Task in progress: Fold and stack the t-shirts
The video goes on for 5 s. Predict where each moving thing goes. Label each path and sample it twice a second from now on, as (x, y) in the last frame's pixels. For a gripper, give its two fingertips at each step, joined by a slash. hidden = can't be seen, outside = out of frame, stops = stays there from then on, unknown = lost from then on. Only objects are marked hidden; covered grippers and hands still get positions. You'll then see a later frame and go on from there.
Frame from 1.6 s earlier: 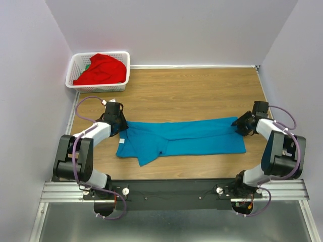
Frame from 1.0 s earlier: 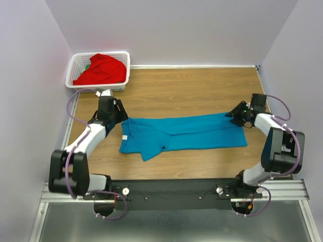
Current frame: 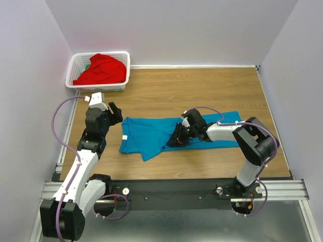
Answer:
teal t-shirt: (181, 134) (181, 134) (181, 134) (181, 134) (181, 134) (182, 134) (184, 128) (186, 124) stops
robot's left gripper: (108, 112)/(120, 109) (107, 112)/(120, 109) (108, 112)/(120, 109) (108, 112)/(120, 110) (128, 117)/(138, 115) (137, 120)/(142, 119) (134, 108)/(139, 107) (133, 105)/(143, 104) (140, 137)/(148, 136) (145, 144)/(152, 144) (149, 144)/(154, 144)
robot's right gripper: (167, 144)/(169, 146) (167, 146)/(167, 146) (171, 145)/(171, 145) (173, 143)/(175, 143) (206, 116)/(209, 119) (225, 119)/(228, 122) (231, 112)/(233, 115) (209, 108)/(211, 110) (180, 131)/(181, 131) (179, 135)/(180, 135) (179, 134)/(181, 135)

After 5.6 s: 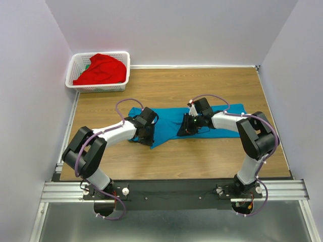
robot's left gripper: (152, 145)/(152, 145) (153, 144)/(153, 144) (149, 134)/(149, 134) (145, 125)/(145, 125) (145, 123)/(145, 123) (139, 119)/(148, 119) (121, 109)/(134, 106) (103, 113)/(119, 109) stops
robot's right gripper: (177, 134)/(179, 135) (178, 134)/(178, 134) (174, 124)/(174, 124) (172, 123)/(172, 123) (171, 118)/(171, 118) (169, 114)/(172, 115) (169, 116)/(174, 118) (167, 119)/(172, 121) (165, 116)/(170, 119) (162, 116)/(167, 119) (158, 108)/(162, 112)

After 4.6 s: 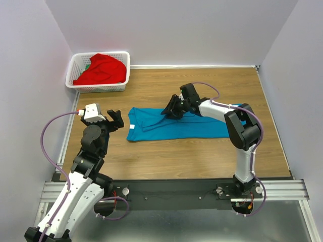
teal t-shirt: (188, 123) (188, 123) (188, 123) (188, 123) (188, 124) (188, 128) (188, 128) (196, 122) (206, 114) stops
robot's left gripper: (102, 114)/(118, 110) (102, 114)/(119, 110) (124, 118)/(137, 116) (134, 133)/(137, 132) (131, 136)/(131, 136) (125, 113)/(131, 112) (102, 113)/(116, 110) (106, 117)/(119, 114) stops
robot's right gripper: (161, 114)/(166, 117) (158, 108)/(162, 111) (197, 105)/(202, 109) (204, 125)/(210, 128) (203, 129)/(209, 131) (191, 133)/(197, 134) (147, 123)/(151, 123) (148, 110)/(151, 111) (178, 83)/(182, 85) (199, 111)/(203, 112) (203, 142)/(206, 142)

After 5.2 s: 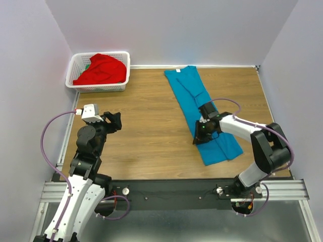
teal t-shirt: (202, 115) (190, 116) (183, 116) (183, 116) (183, 116) (183, 116) (183, 116) (183, 116) (182, 119) (181, 112) (181, 104)
robot's left gripper: (106, 114)/(119, 112) (107, 114)/(120, 112) (116, 116)/(131, 116) (145, 139)/(156, 140) (154, 150)/(165, 152) (157, 155)/(164, 157) (155, 154)/(162, 156) (158, 157)/(162, 158) (160, 162)/(160, 162) (166, 143)/(166, 143) (165, 109)/(165, 109)
robot's right gripper: (194, 143)/(197, 143) (159, 137)/(162, 138) (179, 135)/(188, 136) (197, 157)/(204, 158) (197, 161)/(201, 162) (199, 162)/(199, 162) (198, 162)/(198, 162) (198, 162)/(198, 162) (199, 163)/(199, 163) (201, 144)/(201, 144) (200, 109)/(200, 109)

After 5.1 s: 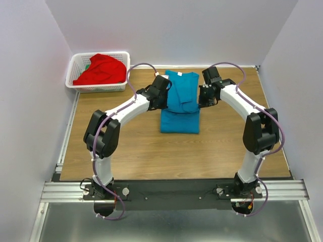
robot's left gripper: (164, 106)/(164, 106) (165, 102)/(165, 102) (162, 103)/(162, 103) (158, 104)/(165, 103) (173, 112)/(175, 112) (174, 125)/(175, 125) (173, 128)/(174, 127) (170, 116)/(171, 116) (160, 128)/(160, 128) (170, 118)/(171, 118) (163, 117)/(164, 117)
robot's right gripper: (200, 107)/(200, 107) (201, 106)/(201, 106) (200, 104)/(200, 104) (197, 103)/(200, 103) (187, 110)/(189, 110) (182, 108)/(184, 108) (189, 80)/(191, 81) (183, 113)/(185, 115) (191, 124)/(192, 126) (176, 119)/(178, 122) (177, 124)/(179, 127)

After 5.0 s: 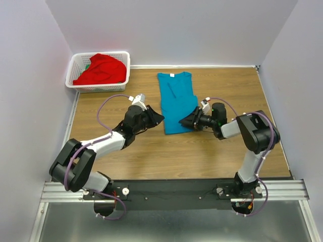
teal t-shirt: (179, 103) (179, 103) (179, 103) (179, 103) (179, 103) (179, 103) (179, 103) (179, 103) (180, 106) (178, 133) (176, 153)
robot's left gripper: (162, 117)/(164, 117) (156, 115)/(160, 115) (158, 115)/(170, 114) (154, 120)/(166, 120) (155, 122)/(167, 122) (161, 127)/(172, 129) (164, 132)/(171, 133) (165, 132)/(171, 133) (168, 133)/(168, 133) (168, 169)/(168, 169) (169, 179)/(169, 179)
robot's right gripper: (179, 122)/(181, 125) (193, 122)/(195, 125) (204, 114)/(211, 117) (200, 128)/(205, 129) (199, 128)/(203, 129) (199, 128)/(199, 128) (199, 128)/(199, 128) (199, 128)/(199, 128) (198, 130)/(198, 130) (197, 164)/(197, 164) (197, 166)/(197, 166)

